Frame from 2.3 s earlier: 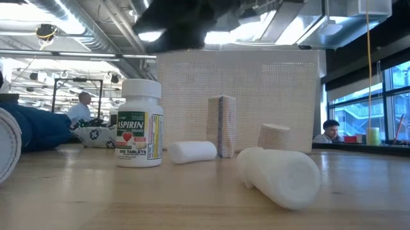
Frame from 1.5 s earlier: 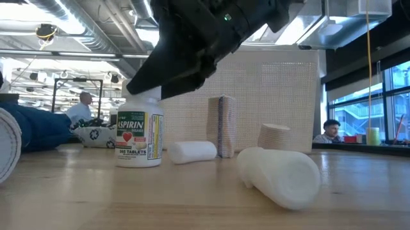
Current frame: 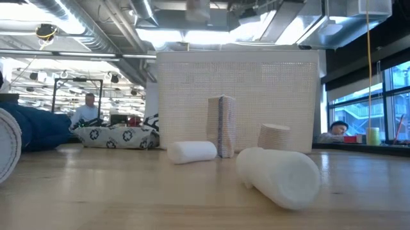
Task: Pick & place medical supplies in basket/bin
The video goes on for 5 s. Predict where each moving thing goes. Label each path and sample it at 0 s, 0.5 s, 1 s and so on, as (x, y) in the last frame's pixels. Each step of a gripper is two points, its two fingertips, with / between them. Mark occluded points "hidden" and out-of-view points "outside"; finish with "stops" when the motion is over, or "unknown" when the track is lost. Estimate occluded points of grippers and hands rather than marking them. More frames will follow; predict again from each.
white aspirin bottle: (198, 4) (208, 33) hidden hidden hidden hidden hidden hidden hidden hidden hidden
robot's left gripper: outside outside outside outside outside outside outside outside (140, 33)/(144, 32) (131, 66)/(131, 66) (127, 113)/(127, 113)
robot's right gripper: outside (200, 20)/(206, 24) (189, 73)/(196, 78) (202, 106)/(210, 110) (215, 116)/(224, 117) (214, 115)/(223, 118) (211, 114)/(222, 118) (203, 93)/(214, 99) (186, 22)/(192, 37) outside outside/(190, 5)

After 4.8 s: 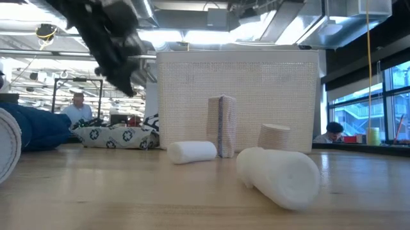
white packet with blue crosses: (116, 137) (116, 136) (113, 135) (107, 136) (108, 137) (122, 137) (123, 137) (126, 136) (129, 132) (128, 111) (120, 63)
white gauze roll: (192, 152) (192, 152) (192, 152) (192, 152) (193, 152) (198, 153) (199, 153) (203, 153) (208, 152) (211, 151) (211, 151)
robot's left gripper: (131, 97)/(131, 97) (123, 130)/(123, 130) (112, 137)/(112, 137) (96, 136)/(96, 136) (96, 135)/(96, 134) (106, 140)/(106, 140) (107, 140)/(107, 140) (110, 139)/(110, 139) (108, 139)/(108, 139) (114, 137)/(115, 137) (118, 96)/(122, 93)
robot's right gripper: outside outside/(193, 18) (191, 47)/(200, 60) (170, 64)/(180, 75) (175, 81)/(172, 78) (166, 96)/(167, 91) (153, 80)/(160, 84) (157, 139)/(152, 115) (163, 143)/(157, 114) (157, 120)/(153, 104) (143, 76)/(141, 64)

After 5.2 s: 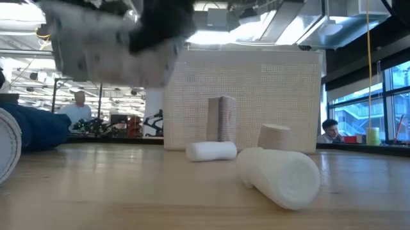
white packet with blue crosses: (117, 43) (164, 42) (211, 41) hidden hidden hidden hidden hidden hidden hidden hidden
robot's left gripper: (123, 71)/(127, 67) (117, 38)/(120, 32) (120, 44)/(123, 39) (121, 47)/(124, 41) (121, 47)/(124, 42) (121, 47)/(124, 42) (121, 47)/(124, 42) (121, 47)/(124, 42) (121, 47)/(124, 42) (121, 47)/(124, 42) (123, 52)/(126, 47)
robot's right gripper: (131, 39)/(133, 32) outside (237, 5)/(236, 11) (241, 60)/(241, 69) (259, 85)/(261, 96) (269, 95)/(273, 107) (266, 95)/(274, 111) (255, 93)/(263, 103) (232, 28)/(239, 42) outside outside/(215, 11)

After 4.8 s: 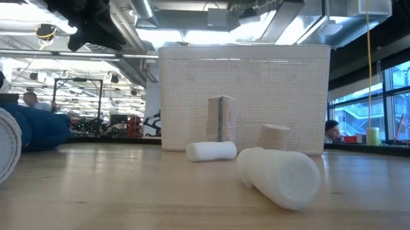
tall beige elastic bandage: (221, 127) (221, 127) (221, 127) (222, 125) (223, 119) (221, 93) (219, 67) (208, 0) (225, 33) hidden hidden
robot's left gripper: (122, 49)/(125, 44) (124, 56)/(126, 51) (125, 62)/(128, 58) (125, 65)/(128, 60) (125, 64)/(128, 60) (125, 64)/(128, 60) (125, 64)/(128, 60) (125, 65)/(128, 60) (128, 62)/(131, 58) stops
robot's right gripper: outside (216, 44)/(209, 47) (222, 82)/(209, 81) (231, 95)/(216, 94) (231, 91)/(215, 92) (229, 90)/(220, 92) (222, 48)/(222, 49) outside (232, 17)/(232, 17) (215, 69)/(215, 69) (221, 99)/(222, 100)

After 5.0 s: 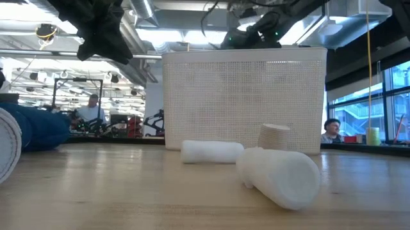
robot's right gripper: (221, 99)/(222, 100) (222, 99)/(227, 105) (218, 87)/(224, 97) (234, 103)/(236, 108) (223, 100)/(225, 104) (241, 111)/(240, 115) (230, 121)/(230, 126) (221, 101)/(223, 108) (202, 7)/(202, 21) outside (283, 100)/(267, 100)

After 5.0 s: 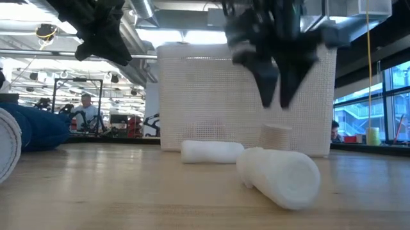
short beige elastic bandage: (275, 141) (272, 141) (249, 104) (221, 56) (193, 9) hidden hidden hidden hidden hidden hidden
robot's right gripper: (283, 100)/(267, 100) (297, 122)/(279, 118) (263, 122)/(255, 119) (255, 118)/(255, 118) (201, 2)/(201, 2) outside (200, 36)/(200, 36) (202, 83)/(202, 83) (218, 108)/(218, 108) (219, 113)/(219, 113) (214, 110)/(217, 113)

